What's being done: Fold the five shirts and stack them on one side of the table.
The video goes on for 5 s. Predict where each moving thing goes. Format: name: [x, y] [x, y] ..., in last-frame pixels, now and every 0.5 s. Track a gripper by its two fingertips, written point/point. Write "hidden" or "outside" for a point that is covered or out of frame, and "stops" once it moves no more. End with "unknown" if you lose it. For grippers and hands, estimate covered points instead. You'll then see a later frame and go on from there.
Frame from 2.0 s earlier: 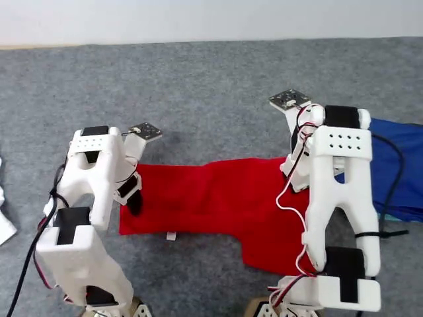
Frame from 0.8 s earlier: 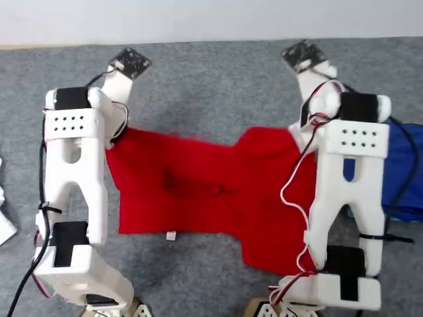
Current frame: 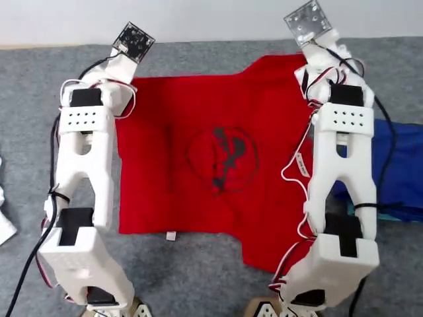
red T-shirt: [229, 159] [229, 151] [232, 180] [233, 192] [233, 197] [231, 201] stops
left gripper: [122, 103]/[118, 101] [126, 85]/[122, 83] [126, 140]/[122, 137] [124, 170]/[121, 166] [124, 184]/[122, 179] [121, 189]/[119, 184] [118, 193]/[116, 188] [122, 201]/[115, 188] [127, 180]/[120, 168] [133, 165]/[127, 161] [134, 167]/[126, 166]
right gripper: [309, 92]/[313, 90] [309, 79]/[313, 77] [313, 115]/[317, 112] [318, 155]/[322, 153] [318, 189]/[322, 186] [311, 227]/[315, 224] [310, 240]/[314, 236] [311, 233]/[318, 229] [305, 211]/[313, 209] [296, 193]/[304, 192] [293, 186]/[301, 184]

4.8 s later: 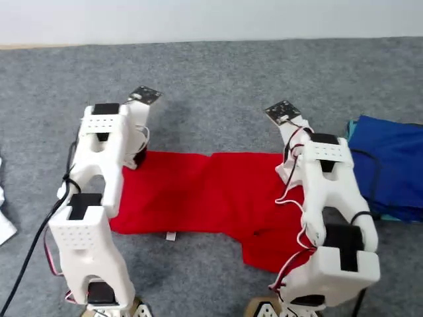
left gripper: [137, 167]/[130, 166] [133, 167]/[125, 166] [136, 164]/[129, 162] [122, 148]/[115, 147] [119, 136]/[111, 136] [117, 133]/[109, 132] [117, 137]/[109, 136] [117, 139]/[110, 138] [117, 138]/[110, 138] [114, 132]/[106, 132] [107, 143]/[99, 144]
right gripper: [291, 187]/[300, 185] [295, 184]/[303, 182] [296, 176]/[303, 174] [287, 172]/[294, 169] [276, 200]/[283, 193] [267, 228]/[274, 221] [263, 226]/[271, 219] [261, 229]/[270, 222] [260, 245]/[268, 239] [258, 233]/[267, 226] [270, 238]/[281, 236]

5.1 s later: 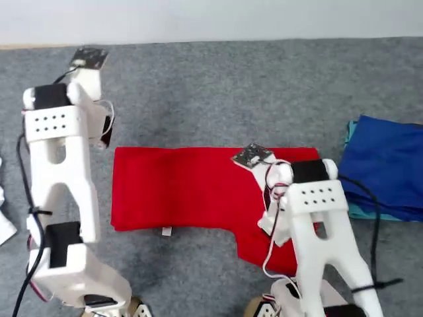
red T-shirt: [225, 197] [225, 197] [225, 197] [225, 197] [225, 197] [223, 198] [222, 195] [219, 189] stops
left gripper: [106, 147]/[97, 147] [76, 181]/[67, 183] [81, 196]/[73, 201] [81, 199]/[73, 205] [81, 199]/[73, 205] [81, 199]/[73, 205] [81, 199]/[73, 205] [83, 198]/[76, 204] [87, 195]/[79, 202] stops
right gripper: [273, 241]/[284, 240] [257, 251]/[268, 251] [245, 265]/[258, 266] [244, 266]/[256, 266] [242, 261]/[251, 260] [246, 256]/[251, 254] [249, 229]/[253, 227] [249, 199]/[253, 197] [253, 173]/[257, 171] [269, 184]/[276, 181] [276, 225]/[286, 224]

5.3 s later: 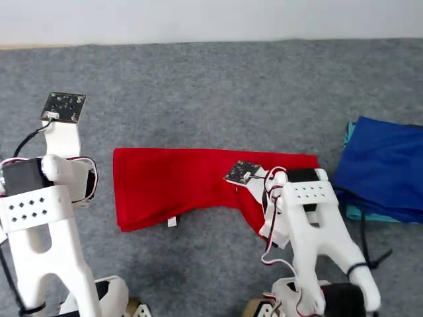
red T-shirt: [219, 186] [219, 186] [219, 186] [218, 186] [215, 182] [215, 180] [215, 180] [215, 180] [215, 180] [216, 180] [219, 176]
right gripper: [272, 242]/[284, 243] [254, 248]/[266, 247] [253, 241]/[262, 240] [256, 232]/[261, 231] [272, 197]/[276, 195] [278, 166]/[282, 164] [280, 147]/[285, 145] [284, 166]/[291, 161] [268, 191]/[276, 186] [258, 176]/[264, 174] [271, 162]/[276, 160]

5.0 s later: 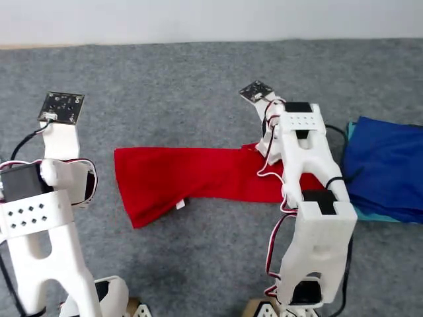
red T-shirt: [219, 176] [219, 176] [219, 176] [219, 176] [219, 176] [219, 176] [217, 183] [213, 195] stops
left gripper: [87, 196]/[79, 203] [99, 196]/[92, 201] [124, 197]/[115, 199] [150, 199]/[139, 198] [177, 201]/[164, 197] [186, 203]/[176, 201] [179, 221]/[172, 221] [171, 250]/[163, 249] [169, 240]/[163, 239] [171, 238]/[163, 235] [177, 218]/[168, 213]
right gripper: [271, 162]/[276, 160] [268, 165]/[276, 161] [284, 177]/[293, 175] [308, 197]/[316, 197] [332, 216]/[340, 220] [341, 224]/[350, 228] stops

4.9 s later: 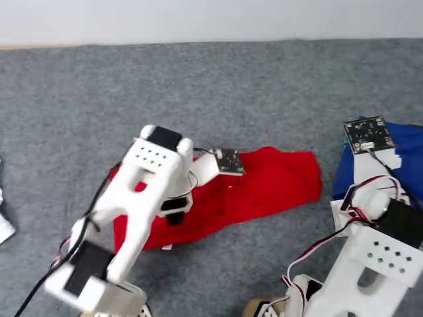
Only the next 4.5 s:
left gripper: [174, 225]/[165, 219] [188, 190]/[180, 190] [123, 173]/[114, 177] [81, 178]/[74, 182] [71, 183]/[65, 187] stops
right gripper: [341, 224]/[350, 228] [334, 224]/[344, 228] [270, 206]/[280, 208] [224, 201]/[233, 197] [207, 201]/[214, 195] [207, 207]/[214, 201] [212, 216]/[219, 210] [217, 225]/[223, 219] [207, 207]/[214, 200] [227, 171]/[235, 166]

